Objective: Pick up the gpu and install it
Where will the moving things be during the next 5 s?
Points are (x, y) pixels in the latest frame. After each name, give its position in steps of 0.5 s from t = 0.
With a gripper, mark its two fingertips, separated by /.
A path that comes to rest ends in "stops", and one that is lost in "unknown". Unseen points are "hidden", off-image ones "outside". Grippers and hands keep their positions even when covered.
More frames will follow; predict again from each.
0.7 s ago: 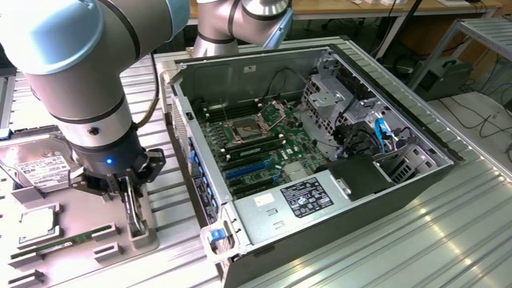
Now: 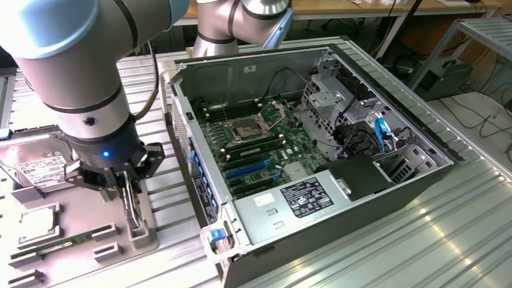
graphics card: (130, 196) (126, 187) (123, 178) (119, 170) (115, 161) (111, 152) (108, 144) (106, 137) (105, 130) (110, 126) (116, 122)
gripper: (137, 188)/(125, 191) (134, 181)/(122, 184) (131, 173)/(118, 176) (128, 165)/(115, 168) (125, 156)/(111, 160) (123, 150)/(108, 153) (120, 142)/(104, 146) (117, 135)/(101, 138) (115, 128)/(98, 131) (112, 121)/(95, 124) (111, 118)/(94, 122)

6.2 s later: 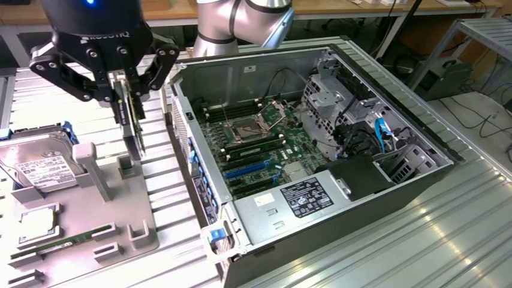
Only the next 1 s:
graphics card: (129, 113) (138, 112) (146, 110)
gripper: (138, 115)/(122, 118) (144, 115)/(128, 118) (153, 113)/(137, 116)

